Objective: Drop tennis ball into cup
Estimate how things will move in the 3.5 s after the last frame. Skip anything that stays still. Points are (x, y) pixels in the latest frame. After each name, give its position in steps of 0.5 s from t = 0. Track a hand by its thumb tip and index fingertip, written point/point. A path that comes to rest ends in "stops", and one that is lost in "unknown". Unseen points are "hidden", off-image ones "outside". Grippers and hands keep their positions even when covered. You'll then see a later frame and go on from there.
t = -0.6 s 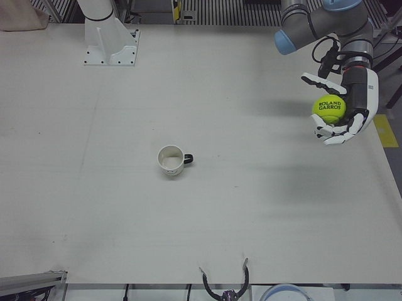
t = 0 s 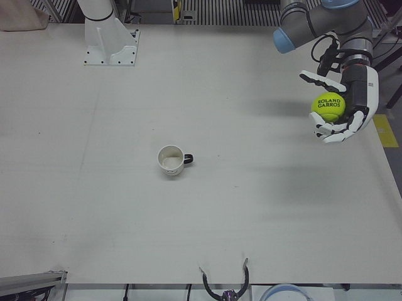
yellow tennis ball: (329, 107) (257, 124) (185, 141) (174, 149) (169, 153) (167, 155) (169, 159) (171, 162)
five-fingered robot hand: (300, 75)/(311, 114) (233, 93)/(233, 140) (165, 111)/(156, 165) (157, 119)/(146, 174) (152, 124)/(143, 181) (155, 125)/(151, 187) (191, 122)/(192, 190) (227, 118)/(233, 192)

